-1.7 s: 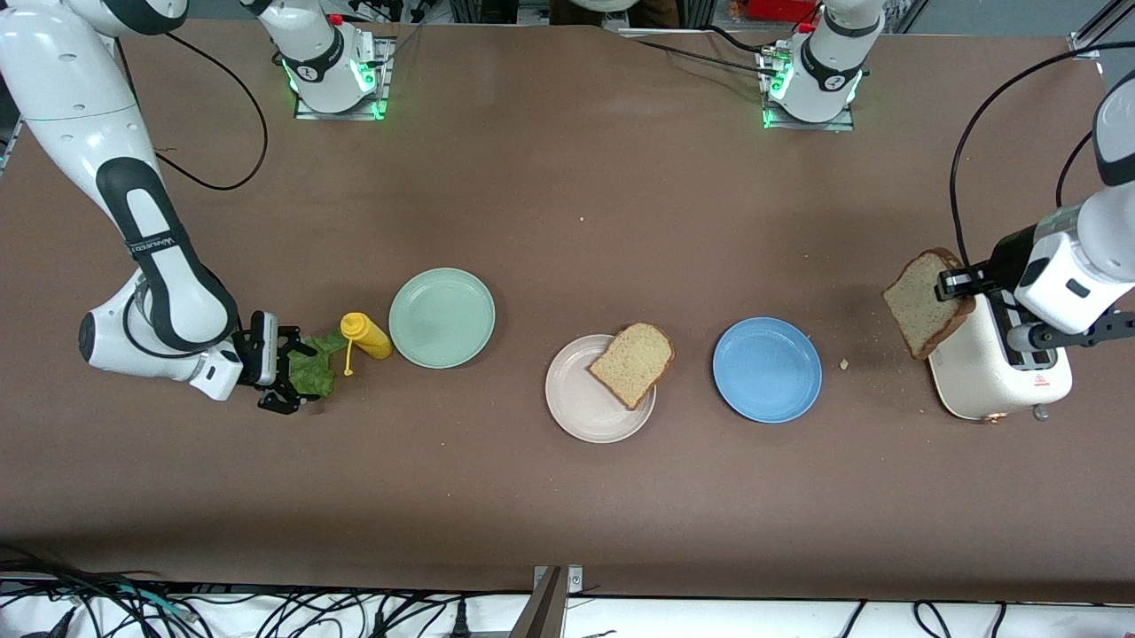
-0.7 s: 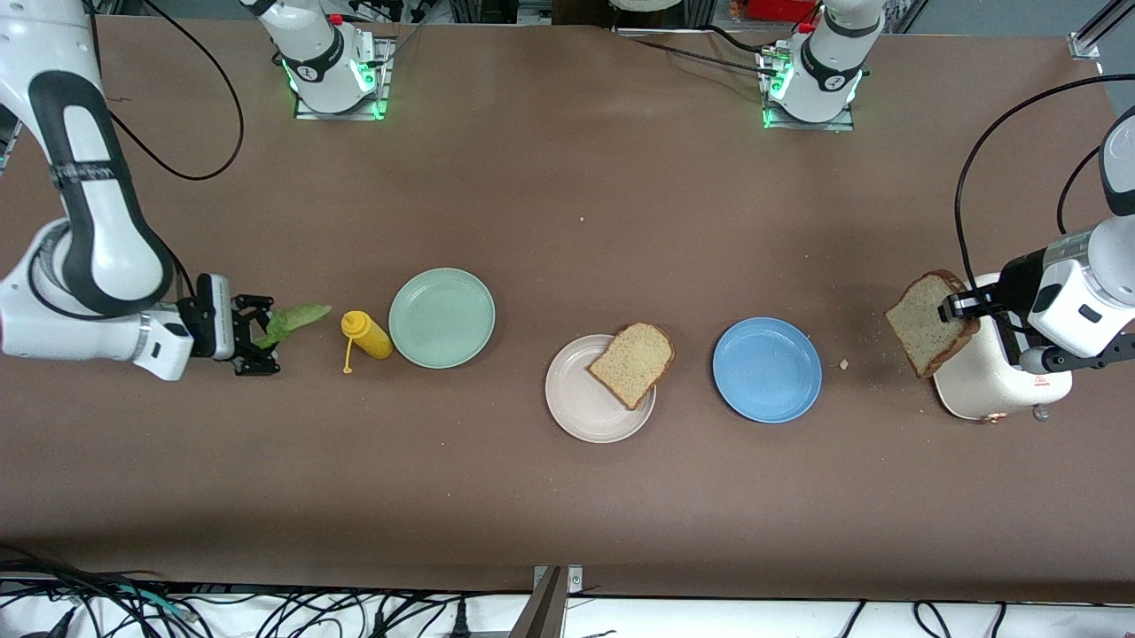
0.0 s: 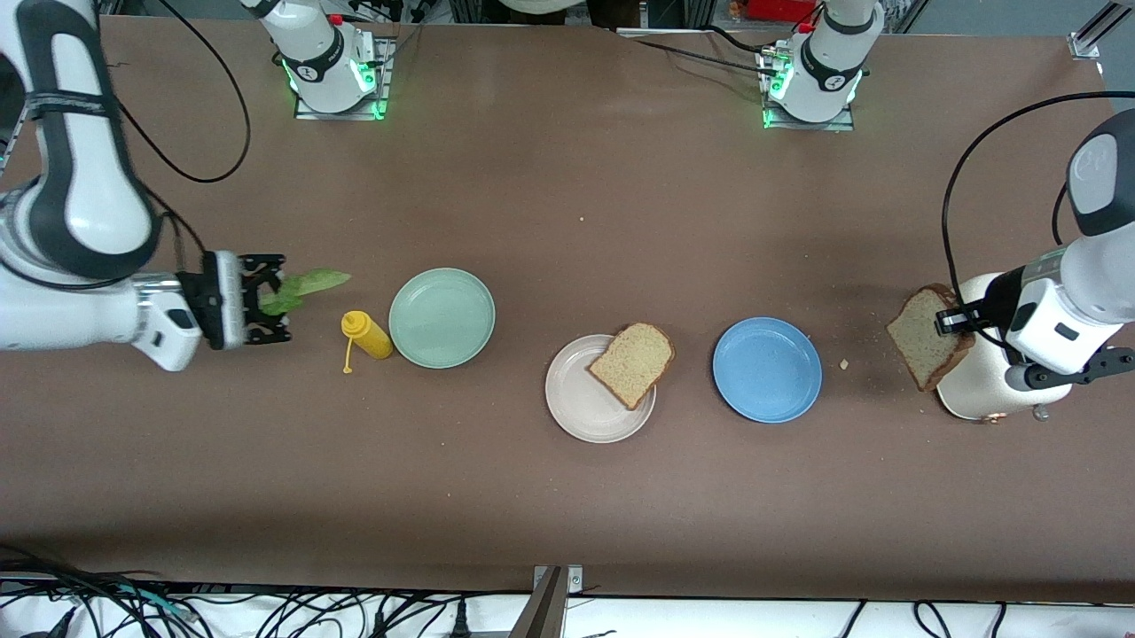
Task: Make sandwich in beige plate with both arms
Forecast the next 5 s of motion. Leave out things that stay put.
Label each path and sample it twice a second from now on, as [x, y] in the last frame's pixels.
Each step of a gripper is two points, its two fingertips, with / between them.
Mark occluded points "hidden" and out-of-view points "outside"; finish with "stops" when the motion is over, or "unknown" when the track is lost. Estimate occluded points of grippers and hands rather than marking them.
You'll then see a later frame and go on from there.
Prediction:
green lettuce leaf: [305, 287] [429, 302] [528, 328] [602, 348] [634, 355] [640, 361] [637, 364] [628, 364] [621, 366] stops
slice of bread: [929, 337] [917, 335] [914, 335] [914, 335] [913, 335] [913, 335] [913, 335] [907, 334] [879, 333] [819, 332] [727, 335]
robot's left gripper: [940, 327]/[945, 326] [924, 327]/[928, 327] [924, 327]/[929, 326] [922, 327]/[927, 326] [921, 327]/[926, 326] [921, 327]/[926, 326] [921, 327]/[926, 326] [917, 326]/[922, 326] [890, 325]/[895, 324] [838, 319]/[842, 318] [719, 334]/[723, 333]
robot's right gripper: [298, 298]/[298, 298] [406, 299]/[406, 299] [512, 323]/[512, 323] [599, 337]/[599, 337] [641, 340]/[641, 340] [638, 348]/[639, 348] [621, 354]/[652, 348] [589, 366]/[634, 350] [565, 373]/[606, 349] [496, 373]/[540, 346] [315, 356]/[365, 335]

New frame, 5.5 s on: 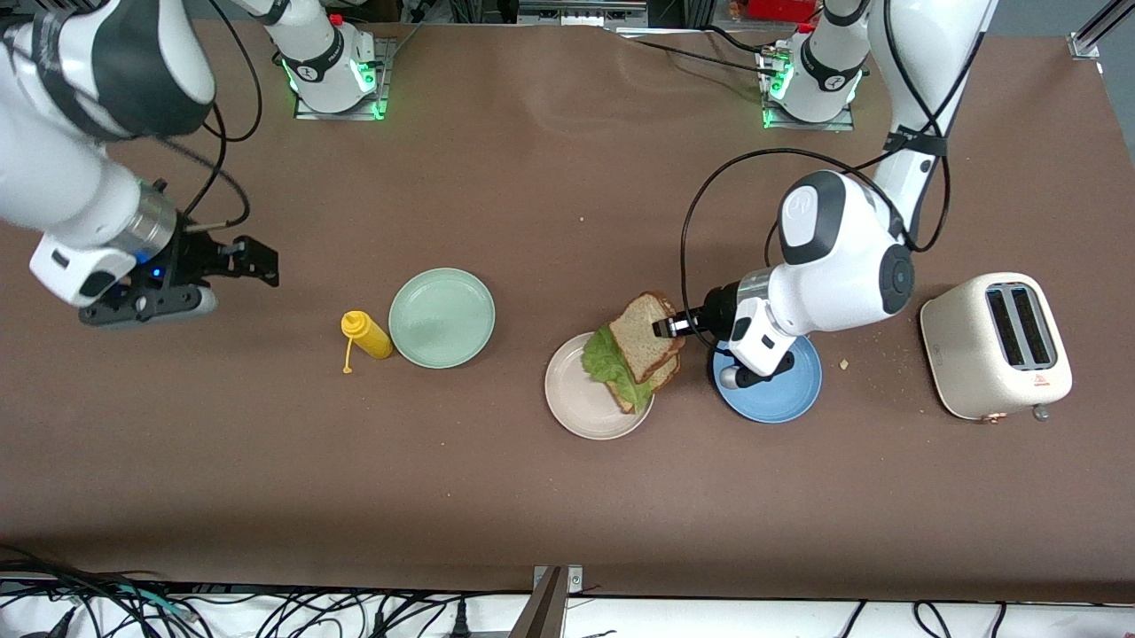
slice of bread: [647, 337] [632, 341] [627, 346] [625, 352] [628, 357] [631, 360] stops
robot's left gripper: [653, 328]/[656, 327] [640, 329]/[644, 329] [637, 335]/[639, 335] [635, 339]/[638, 339] [633, 345]/[648, 346] [633, 348]/[663, 350] [637, 351]/[668, 354] [655, 351]/[690, 353] [708, 333]/[747, 334] [802, 315]/[850, 317] [871, 318]/[934, 315]
robot's right gripper: [209, 289]/[273, 280] [169, 222]/[239, 217] [56, 199]/[131, 205] [91, 225]/[162, 230] [131, 230]/[199, 233] [109, 218]/[177, 221] [138, 242]/[206, 243] [123, 271]/[191, 274] [112, 258]/[181, 261] [89, 224]/[157, 230] [83, 223]/[151, 229]

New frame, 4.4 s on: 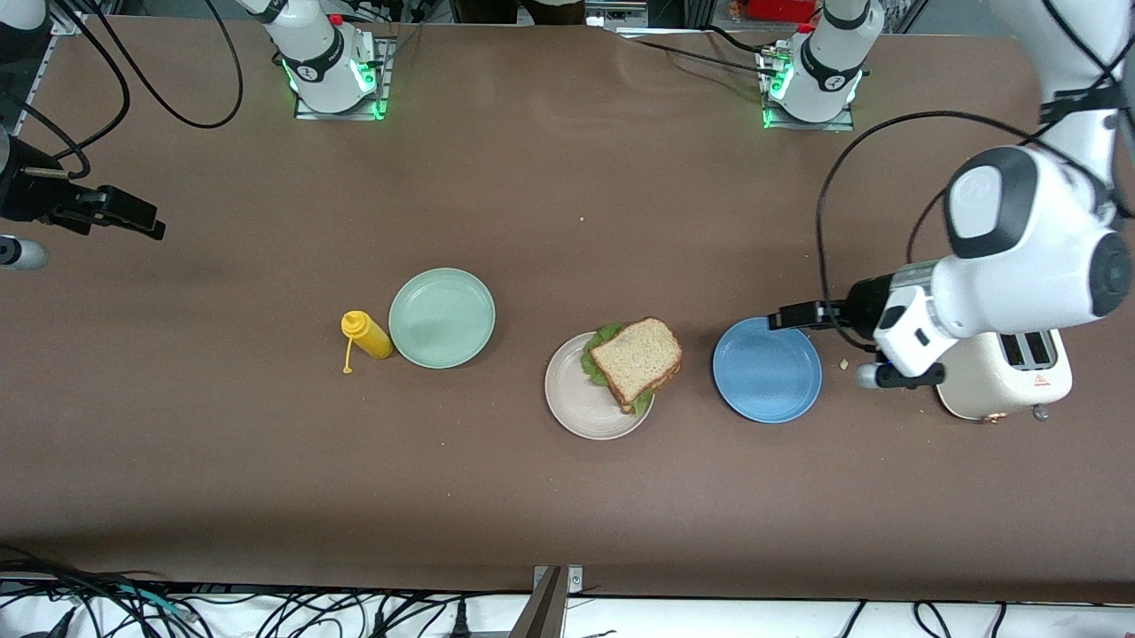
robot's left gripper: [771, 321]/[815, 322] [855, 317]/[914, 315] [901, 320]/[964, 313] [930, 323]/[991, 314] [916, 324]/[978, 315] [924, 317]/[988, 313] stops
robot's right gripper: [91, 228]/[159, 233] [84, 223]/[152, 229] [74, 220]/[145, 227] [72, 219]/[145, 226] [72, 219]/[144, 226] [58, 216]/[132, 224] [57, 216]/[131, 224] [54, 216]/[128, 224] [57, 216]/[131, 224] [57, 216]/[132, 224] [75, 209]/[149, 213]

